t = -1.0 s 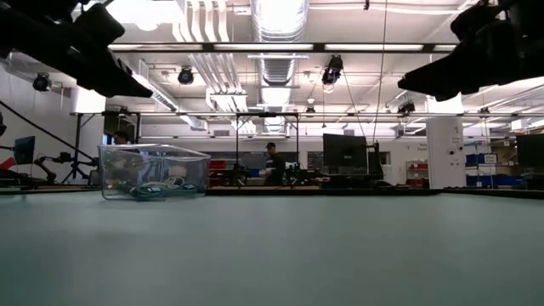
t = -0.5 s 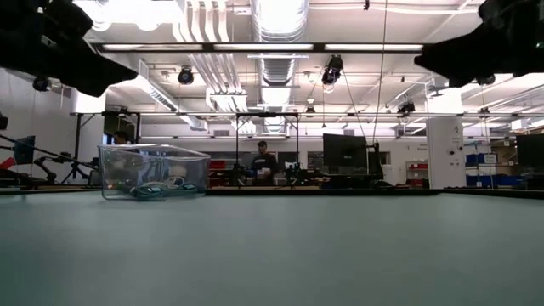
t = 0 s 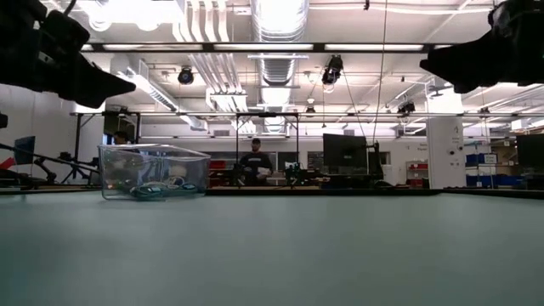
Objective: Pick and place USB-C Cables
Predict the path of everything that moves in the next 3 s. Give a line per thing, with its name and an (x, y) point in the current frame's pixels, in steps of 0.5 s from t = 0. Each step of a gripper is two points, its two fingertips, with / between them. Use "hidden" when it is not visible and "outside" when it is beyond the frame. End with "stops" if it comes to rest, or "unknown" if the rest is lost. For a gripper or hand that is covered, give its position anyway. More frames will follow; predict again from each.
robot's left gripper: (134, 93)/(134, 93) (140, 85)/(140, 85) (141, 89)/(141, 89) (142, 95)/(142, 95) (142, 97)/(142, 97) (143, 101)/(143, 101) (143, 106)/(143, 106)
robot's right gripper: (431, 57)/(423, 65) (436, 38)/(427, 46) (434, 32)/(426, 40) (430, 38)/(423, 45) stops

